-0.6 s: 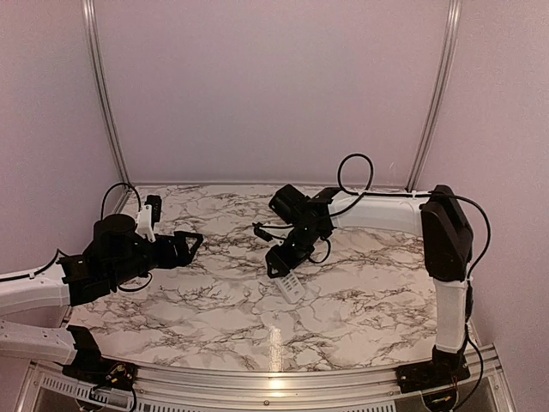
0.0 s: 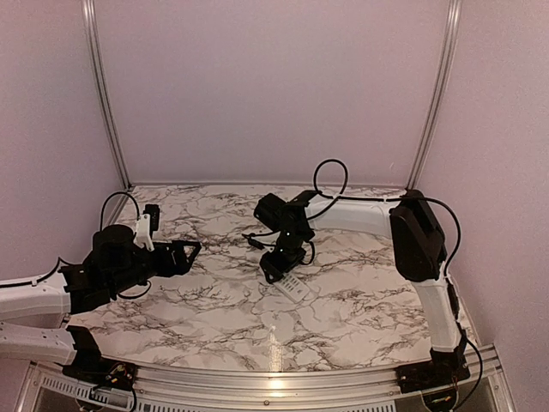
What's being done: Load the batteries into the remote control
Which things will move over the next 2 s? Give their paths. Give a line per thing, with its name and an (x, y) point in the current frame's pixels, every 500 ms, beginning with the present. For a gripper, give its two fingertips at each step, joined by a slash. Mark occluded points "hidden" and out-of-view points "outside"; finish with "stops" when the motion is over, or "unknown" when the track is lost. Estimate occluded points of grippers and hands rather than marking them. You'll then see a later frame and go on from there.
robot's left gripper: (173, 246)/(199, 245) (173, 246)/(199, 245) (181, 228)/(208, 226) (165, 203)/(189, 195) (157, 245)/(181, 236)
robot's right gripper: (271, 281)/(284, 271) (271, 285)/(287, 272) (263, 280)/(286, 263) (311, 204)/(333, 200) (334, 232)/(353, 231)

